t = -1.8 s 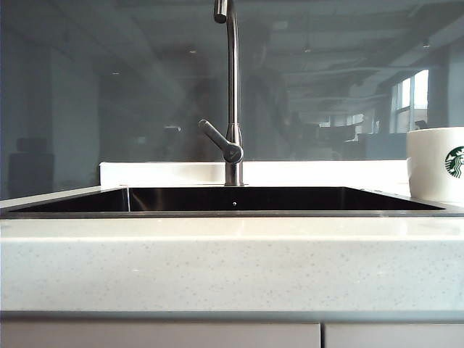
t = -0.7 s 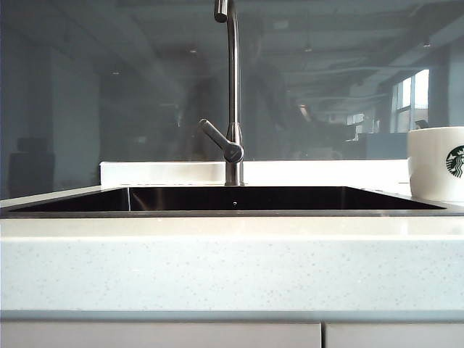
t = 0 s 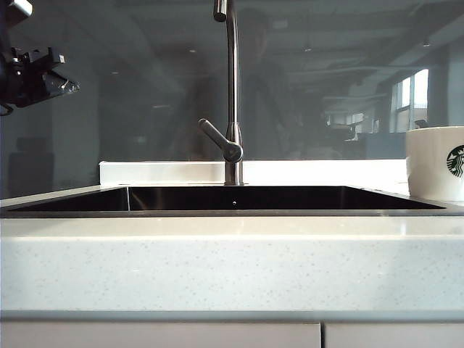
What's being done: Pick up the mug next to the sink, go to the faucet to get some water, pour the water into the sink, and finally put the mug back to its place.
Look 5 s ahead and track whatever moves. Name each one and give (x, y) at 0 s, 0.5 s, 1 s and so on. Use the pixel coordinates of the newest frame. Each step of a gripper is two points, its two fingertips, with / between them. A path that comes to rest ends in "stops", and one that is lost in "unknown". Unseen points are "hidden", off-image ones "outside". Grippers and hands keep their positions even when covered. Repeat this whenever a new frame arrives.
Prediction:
white Starbucks mug: (444, 164) (444, 164) (420, 127) (348, 68) (282, 36) (255, 54) (235, 56) (229, 44) (224, 38) stops
robot's left gripper: (78, 86)/(79, 86) (77, 85)/(79, 84) (81, 93)/(83, 92) (143, 120)/(148, 113) (203, 141)/(217, 127) (208, 119)/(219, 107) (209, 118)/(219, 105) (210, 120)/(219, 106) (214, 122)/(219, 102) (216, 121)/(217, 98) (216, 121)/(217, 97)
robot's right gripper: outside outside outside (356, 96)/(358, 97) (313, 47)/(315, 48) (282, 79)/(284, 80) (262, 76)/(264, 77) (258, 57)/(260, 58) (252, 52)/(254, 52) stops

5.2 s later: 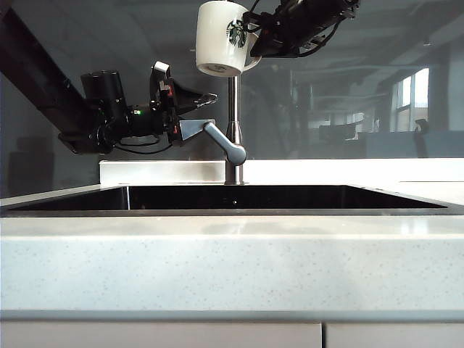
white Starbucks mug: (223, 38) (223, 40) (224, 41) (225, 40) (225, 40) (231, 43) (260, 60) (285, 87) (298, 91) (292, 73) (304, 65)
robot's left gripper: (216, 121)/(217, 97) (216, 121)/(217, 97) (215, 119)/(219, 102) (203, 131)/(219, 122) (195, 126)/(216, 123) (194, 127)/(210, 119) (177, 83)/(177, 82) (176, 66)/(175, 64) (179, 66)/(179, 64) (180, 70)/(179, 68) (180, 71)/(179, 69)
robot's right gripper: (252, 52)/(254, 53) (252, 53)/(254, 53) (253, 53)/(255, 54) (254, 51)/(256, 52) (254, 52)/(256, 52) (259, 53)/(261, 53) (285, 67)/(287, 67) (308, 78)/(310, 77) (301, 69)/(302, 67) (281, 40)/(281, 38) (283, 31)/(282, 29)

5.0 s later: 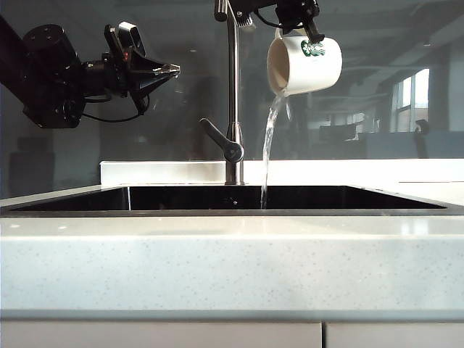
white Starbucks mug: (304, 65) (301, 62) (299, 59) (292, 62) (289, 73) (365, 91) (410, 129) (425, 147) (424, 153) (424, 161) (426, 164)
robot's left gripper: (180, 71)/(179, 69) (180, 71)/(179, 69) (180, 71)/(179, 69) (180, 71)/(180, 69) (180, 71)/(179, 69) (180, 70)/(179, 68) (185, 69)/(184, 67) (190, 68)/(189, 66) stops
robot's right gripper: (283, 31)/(282, 29) (277, 27)/(276, 25) (275, 24)/(274, 22) (279, 25)/(279, 22) (305, 65)/(307, 64) (398, 92)/(401, 92) outside (462, 143)/outside (461, 152)/outside (461, 160)/(463, 159) (457, 157)/outside

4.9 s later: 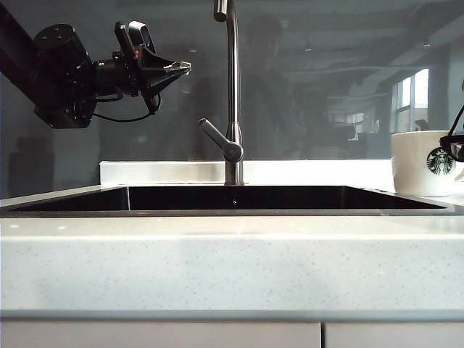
robot's left gripper: (190, 68)/(190, 66) (190, 68)/(190, 66) (190, 68)/(190, 66) (190, 68)/(190, 66) outside outside outside outside outside outside outside
robot's right gripper: (457, 156)/outside (457, 157)/outside (463, 149)/outside outside outside stops

